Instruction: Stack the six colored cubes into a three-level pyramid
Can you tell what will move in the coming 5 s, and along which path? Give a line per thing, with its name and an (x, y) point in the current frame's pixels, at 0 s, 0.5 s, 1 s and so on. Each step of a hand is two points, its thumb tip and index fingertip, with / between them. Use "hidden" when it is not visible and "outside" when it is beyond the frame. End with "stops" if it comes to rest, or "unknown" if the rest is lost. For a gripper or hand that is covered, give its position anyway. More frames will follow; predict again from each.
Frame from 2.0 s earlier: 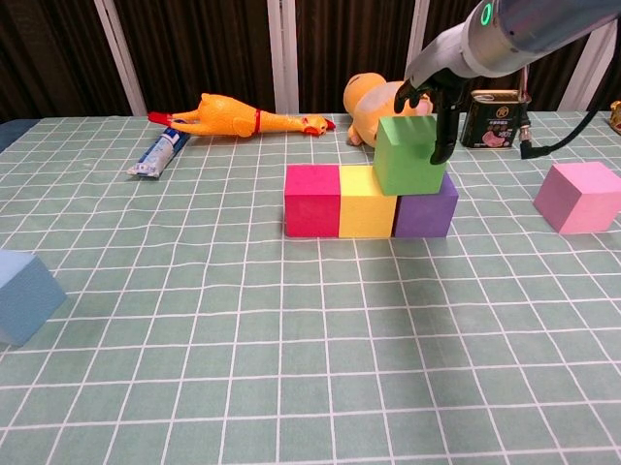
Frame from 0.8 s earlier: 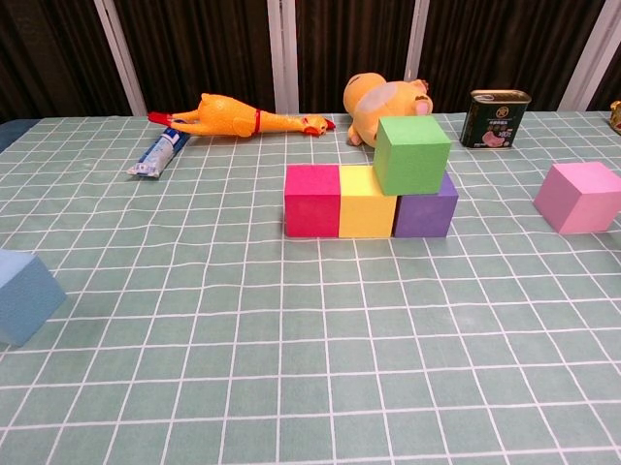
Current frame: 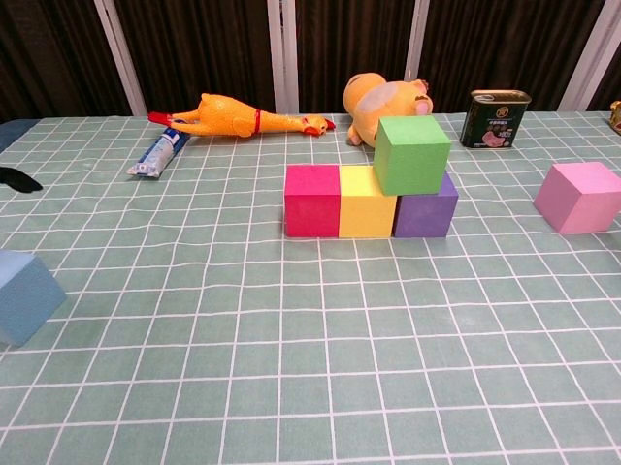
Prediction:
light blue cube: (14, 296) (14, 296) (17, 292) (50, 234) (116, 212) (160, 200) (171, 203) (175, 205) (175, 205) (175, 202) (197, 148)
left robot hand: (0, 281)/(41, 188) (0, 301)/(51, 215) (0, 305)/(63, 211) (32, 249)/(92, 152) (106, 223)/(150, 137) (155, 210)/(187, 131) (157, 209)/(190, 131) (151, 208)/(194, 131) (146, 216)/(195, 140) (159, 206)/(199, 140) (179, 151)/(220, 77)

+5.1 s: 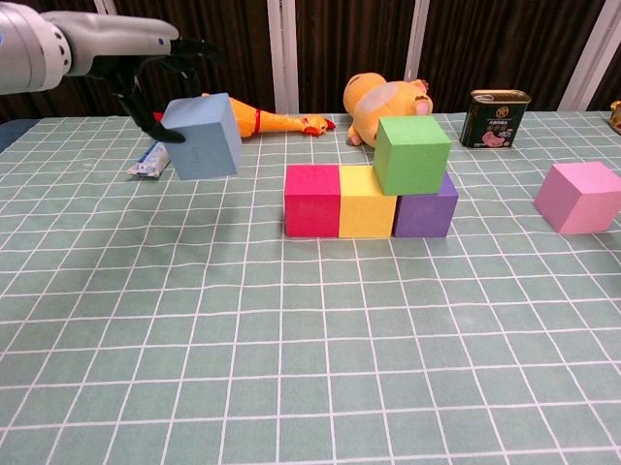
light blue cube: (202, 137) (278, 127) (320, 137) (331, 145) (338, 152) (343, 155) (349, 156) (351, 157) (355, 156) stops
left robot hand: (183, 139)/(224, 64) (265, 128)/(295, 55) (311, 138)/(340, 68) (323, 146)/(350, 78) (330, 152)/(357, 85) (336, 156)/(363, 89) (342, 157)/(369, 89) (344, 158)/(372, 90) (348, 157)/(375, 89) (351, 159)/(376, 92) (350, 163)/(377, 94)

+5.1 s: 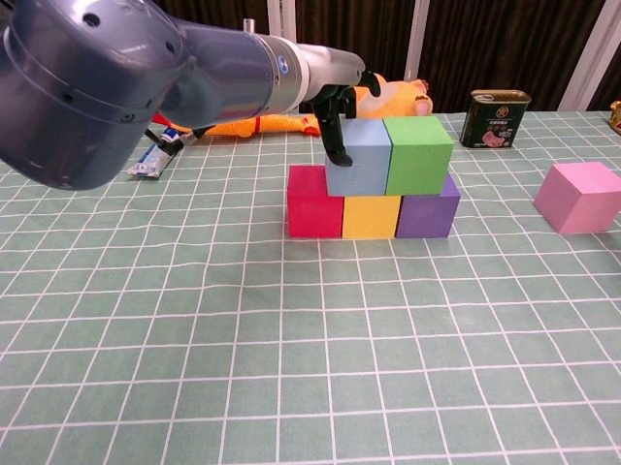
left robot hand: (350, 164)/(377, 95) (342, 171)/(373, 95) (324, 159)/(358, 75) (240, 148)/(268, 53) (153, 155)/(174, 52) (119, 201)/(142, 101) (138, 247)/(166, 157) (193, 263)/(223, 179) (221, 274)/(252, 193) (229, 278)/(258, 199) (242, 283)/(270, 204)

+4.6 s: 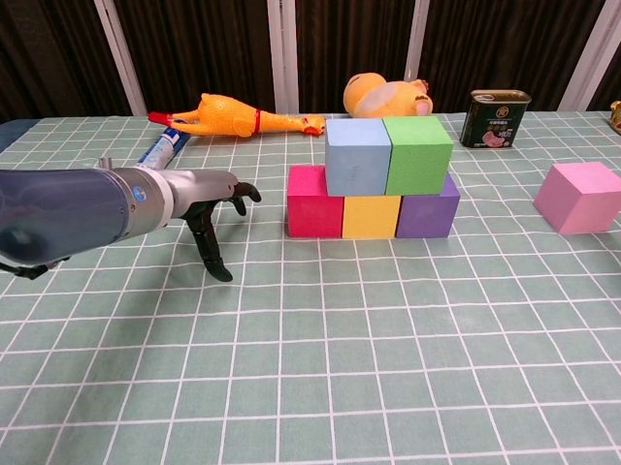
left robot hand: (230, 279)/(259, 201) (244, 284)/(273, 205) (251, 286)/(279, 207) (257, 287)/(285, 207) (261, 287)/(288, 208) (267, 287)/(292, 208) (267, 285)/(292, 206) (251, 275)/(278, 194) (196, 225)/(224, 130) outside outside

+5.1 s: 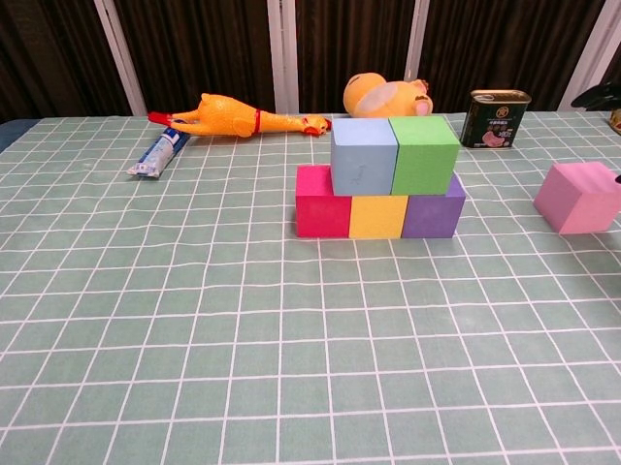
pink cube: (580, 198) (580, 198) (580, 198) (580, 198) (590, 159) (595, 113) (561, 63) (495, 51) (428, 77) (406, 86) (397, 91)
right robot hand: (616, 179)/(572, 105) (616, 207)/(565, 141) (614, 222)/(563, 161) (599, 222)/(555, 165) (608, 179)/(566, 116) (614, 130)/(573, 61) (580, 77)/(538, 17) (511, 63)/(469, 8) (438, 91)/(396, 26) (411, 99)/(383, 37) (399, 105)/(380, 44)

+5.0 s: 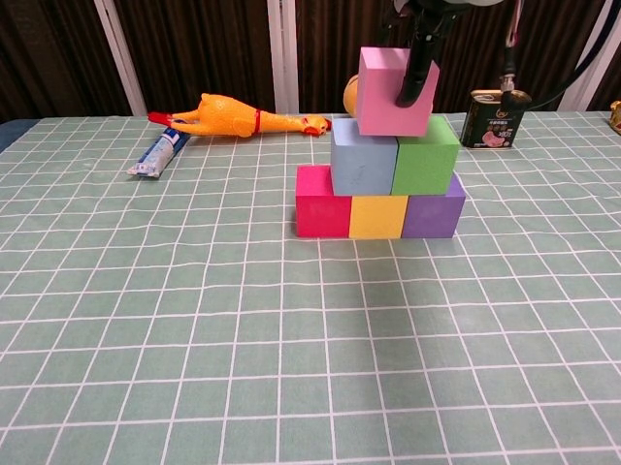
pink cube: (397, 91) (398, 92) (403, 95) (407, 98) (410, 96) (413, 94) (415, 101) stops
right robot hand: (399, 105)/(380, 44) (400, 105)/(381, 44) (405, 107)/(386, 47) (410, 110)/(390, 52) (413, 109)/(393, 50) (416, 106)/(395, 48) (418, 114)/(398, 55) (418, 116)/(398, 56) (421, 112)/(396, 50) (445, 92)/(412, 26) (560, 74)/(534, 9)

